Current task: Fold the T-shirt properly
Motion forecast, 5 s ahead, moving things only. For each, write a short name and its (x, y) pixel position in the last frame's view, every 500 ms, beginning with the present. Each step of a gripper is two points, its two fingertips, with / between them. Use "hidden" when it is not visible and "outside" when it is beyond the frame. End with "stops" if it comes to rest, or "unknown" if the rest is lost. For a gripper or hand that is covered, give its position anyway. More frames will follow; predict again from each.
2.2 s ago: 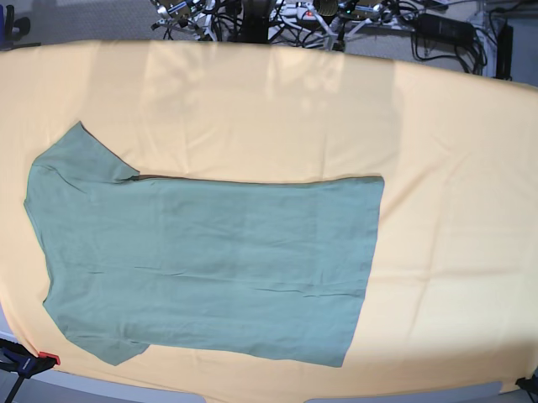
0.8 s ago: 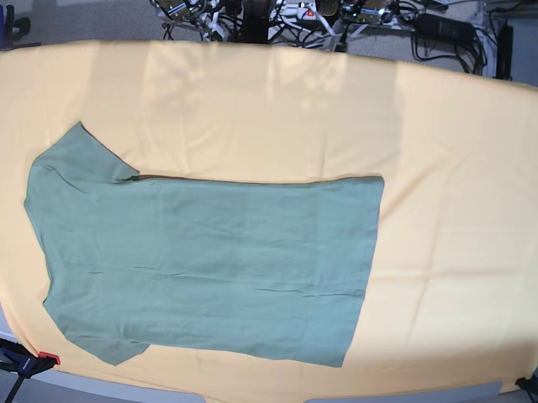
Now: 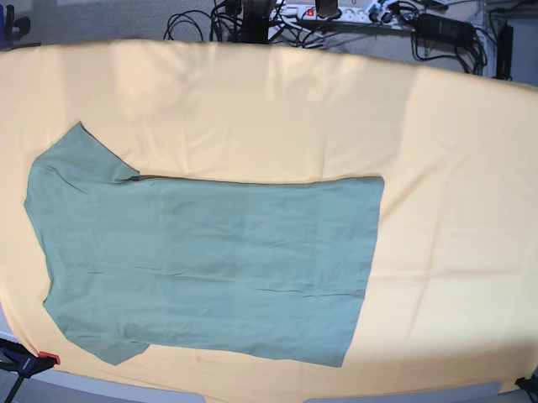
robot's left gripper: outside (409, 9)/(409, 8) (423, 74)/(422, 73) (425, 146)/(425, 146) (401, 173)/(393, 148) (378, 196)/(375, 171) (355, 202)/(355, 200) stops
robot's right gripper: outside outside (108, 25)/(107, 26) (73, 114)/(71, 115) (84, 147)/(83, 148) (100, 135)/(81, 145) (112, 124)/(81, 142) (98, 117)/(73, 137) (93, 128)/(71, 145) (90, 132)/(87, 135) (79, 152)/(77, 153)

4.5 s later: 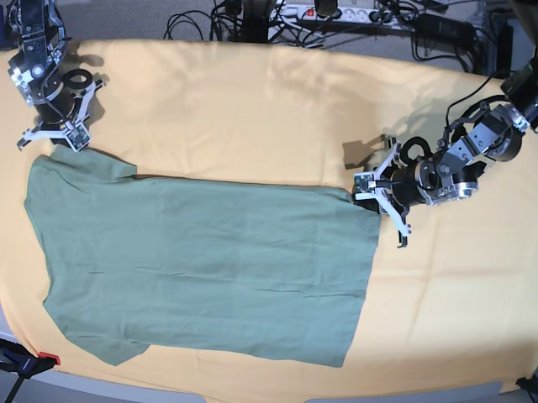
green T-shirt: (197, 260) (196, 257) (197, 250) (201, 218) (207, 188) (209, 176) (209, 174) (208, 179) (208, 195) (209, 198) (210, 199)
robot's left gripper: (358, 201)/(358, 199) (358, 200)/(357, 198) (358, 188)/(358, 186) (376, 145)/(376, 142) (381, 91)/(382, 89) (387, 77)/(388, 75) (383, 84)/(384, 81) (377, 137)/(377, 135) (383, 179)/(383, 177) (375, 181)/(374, 179) (374, 183)/(374, 181)
robot's right gripper: (90, 132)/(87, 135) (79, 152)/(77, 153) (87, 132)/(85, 134) (84, 92)/(82, 93) (87, 50)/(85, 52) (82, 27)/(81, 29) (95, 71)/(93, 73) (94, 116)/(92, 118) (76, 149)/(74, 150) (71, 164)/(69, 166) (64, 173)/(62, 174)

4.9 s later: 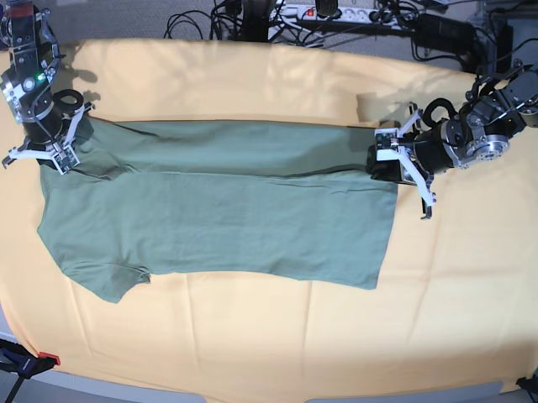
robot's left gripper: (374, 183)/(374, 181) (378, 209)/(375, 186) (379, 196)/(380, 168) (380, 194)/(380, 167) (379, 180)/(381, 153) (379, 167)/(384, 139) (378, 166)/(382, 139) (377, 167)/(382, 140) (379, 177)/(383, 150) (374, 179)/(377, 153) (371, 177)/(371, 175)
robot's right gripper: (65, 173)/(63, 174) (66, 184)/(49, 194) (81, 163)/(61, 184) (73, 114)/(55, 136) (47, 126)/(28, 148) (46, 114)/(28, 136) (42, 116)/(23, 135) (57, 127)/(38, 145) (51, 137)/(48, 140) stops

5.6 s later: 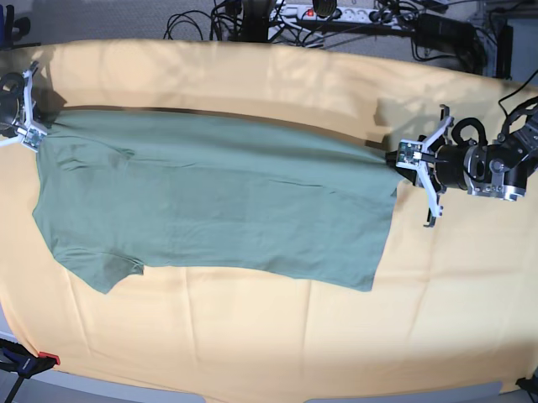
green T-shirt: (205, 193) (211, 180) (216, 162) (216, 155) stops
robot's left gripper: (391, 168)/(391, 166) (401, 131)/(401, 129) (403, 105)/(404, 103) (405, 96)/(406, 94) (407, 109)/(412, 83) (408, 197)/(402, 166) (432, 271)/(418, 261) (386, 245)/(373, 241) (365, 232)/(364, 232) (369, 236)/(368, 236) (368, 235)/(368, 235)
robot's right gripper: (42, 121)/(40, 124) (43, 119)/(41, 122) (47, 93)/(45, 96) (44, 90)/(42, 94) (53, 81)/(43, 101) (25, 143)/(10, 163) (24, 140)/(9, 159) (27, 141)/(11, 159) (27, 171)/(7, 186) (21, 230)/(3, 230) (57, 251)/(43, 244)

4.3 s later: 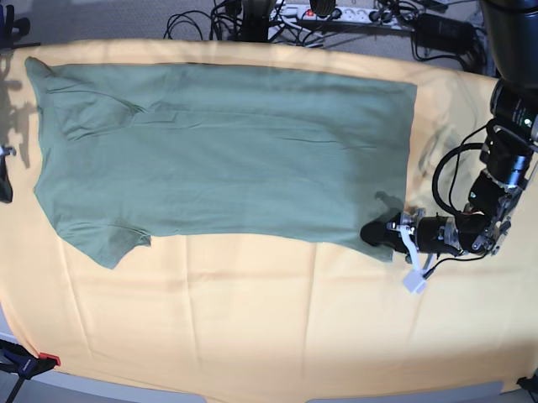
green T-shirt: (215, 155) (216, 156) (216, 156) (219, 165) (224, 180) (224, 198) (221, 202) (219, 195) (220, 187) (219, 184) (217, 181)
robot's left gripper: (366, 237)/(366, 237) (369, 236)/(368, 236) (368, 235)/(368, 235) (369, 239)/(369, 239) (378, 271)/(378, 271) (383, 274)/(382, 273) (381, 270)/(380, 270) (375, 263)/(375, 262) (381, 242)/(380, 242) (377, 232)/(377, 232) (381, 231)/(380, 230)
robot's right gripper: (9, 207)/outside (48, 248)/(32, 244) (83, 244)/(71, 237) (66, 253)/(64, 253) (65, 274)/(63, 273) (75, 266)/(72, 266) (66, 280)/(64, 280) (71, 281)/(69, 280) (74, 253)/(72, 253) (66, 253)/(64, 253) (67, 248)/(65, 248)

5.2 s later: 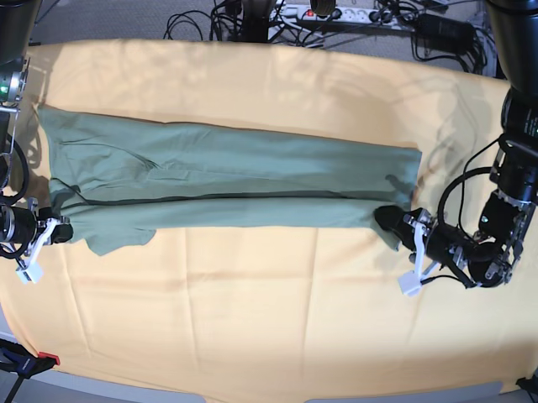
robot's left gripper: (379, 219)/(379, 218) (378, 209)/(378, 209) (379, 200)/(369, 193) (391, 206)/(379, 198) (393, 206)/(381, 198) (393, 206)/(381, 198) (393, 207)/(381, 198) (393, 206)/(381, 198) (393, 206)/(381, 198) (395, 213)/(383, 204) (447, 294)/(436, 291)
robot's right gripper: (72, 244)/(70, 244) (72, 241)/(69, 242) (77, 243)/(56, 245) (79, 273)/(60, 273) (106, 245)/(84, 247) (119, 244)/(99, 245) (116, 238)/(114, 238) (128, 247)/(127, 248) (117, 196)/(115, 197) (116, 167)/(110, 172) (109, 168)/(94, 189)

